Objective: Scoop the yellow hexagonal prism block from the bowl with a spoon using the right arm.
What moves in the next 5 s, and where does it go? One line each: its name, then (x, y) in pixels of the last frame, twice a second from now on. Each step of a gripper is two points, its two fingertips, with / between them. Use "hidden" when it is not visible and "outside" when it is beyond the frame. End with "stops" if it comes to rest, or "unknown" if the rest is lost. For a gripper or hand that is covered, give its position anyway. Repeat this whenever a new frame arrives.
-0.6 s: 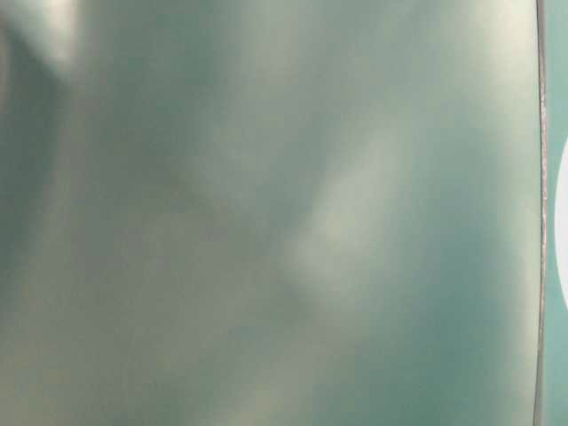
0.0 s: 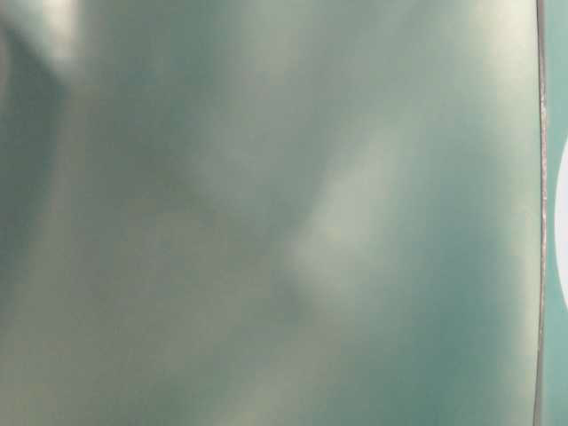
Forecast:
red plastic spoon: hidden hidden hidden hidden hidden hidden hidden hidden (526, 29) (482, 59) (508, 96)
robot's right gripper: outside outside outside outside outside outside outside outside outside (398, 3)/(412, 17) (457, 81)/(467, 83)

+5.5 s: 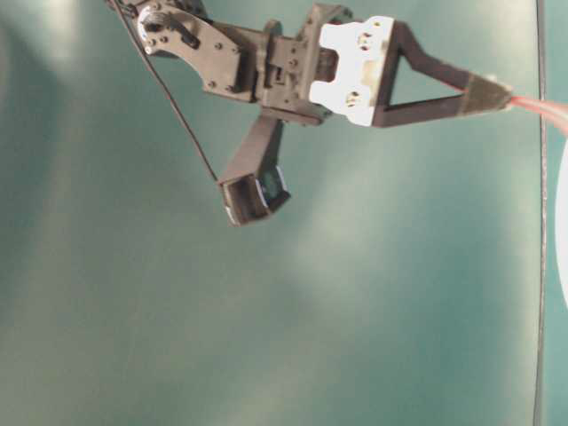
red plastic spoon: (536, 107) (560, 115) (566, 145) (562, 190) (557, 212) (526, 248) (429, 271) (240, 228) (164, 192) (150, 184) (151, 183)
yellow hexagonal prism block: hidden hidden hidden hidden hidden hidden (451, 347) (237, 293) (162, 249) (149, 239) (150, 238)
robot's right gripper: (495, 104)/(491, 101) (544, 119)/(534, 116) outside outside/(559, 209) (562, 238)/(552, 223) (515, 253)/(509, 237) (387, 257)/(396, 243) (178, 189)/(211, 183) (109, 150)/(149, 149) stops

